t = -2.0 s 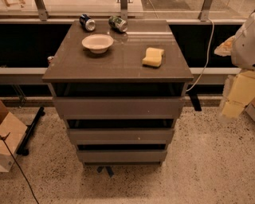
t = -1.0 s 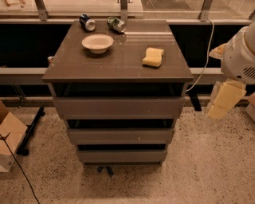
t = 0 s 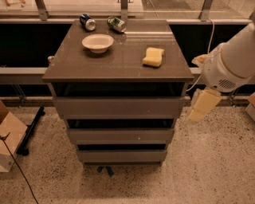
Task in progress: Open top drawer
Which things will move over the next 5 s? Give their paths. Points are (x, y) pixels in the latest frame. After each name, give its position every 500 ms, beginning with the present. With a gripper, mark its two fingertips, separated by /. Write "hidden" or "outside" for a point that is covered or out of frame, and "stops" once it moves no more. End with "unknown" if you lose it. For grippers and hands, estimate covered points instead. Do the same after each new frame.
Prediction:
robot gripper with yellow fingers: (191, 122)/(193, 61) (178, 122)/(182, 67) (168, 121)/(174, 71) (167, 121)/(173, 71) (159, 121)/(168, 74) (153, 123)/(163, 78) (149, 127)/(160, 85) (147, 126)/(157, 87) (145, 122)/(154, 86) (143, 119)/(151, 89) (143, 117)/(147, 96)

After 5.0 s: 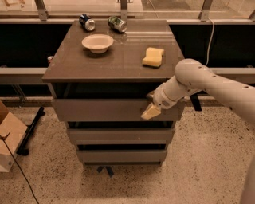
gray drawer: (119, 102) (118, 107) (118, 107) (118, 107) (118, 107) (118, 110) (118, 112) (118, 116) (118, 118) (118, 120) (118, 122)
robot gripper with yellow fingers: (143, 117)/(147, 96) (146, 116)/(146, 105) (145, 124)/(147, 102) (147, 129)/(151, 96) (150, 132)/(151, 102) (151, 127)/(151, 111) (153, 128)/(151, 117) (154, 135)/(153, 123) (155, 145)/(156, 124) (157, 155)/(160, 121) (154, 166)/(162, 123)

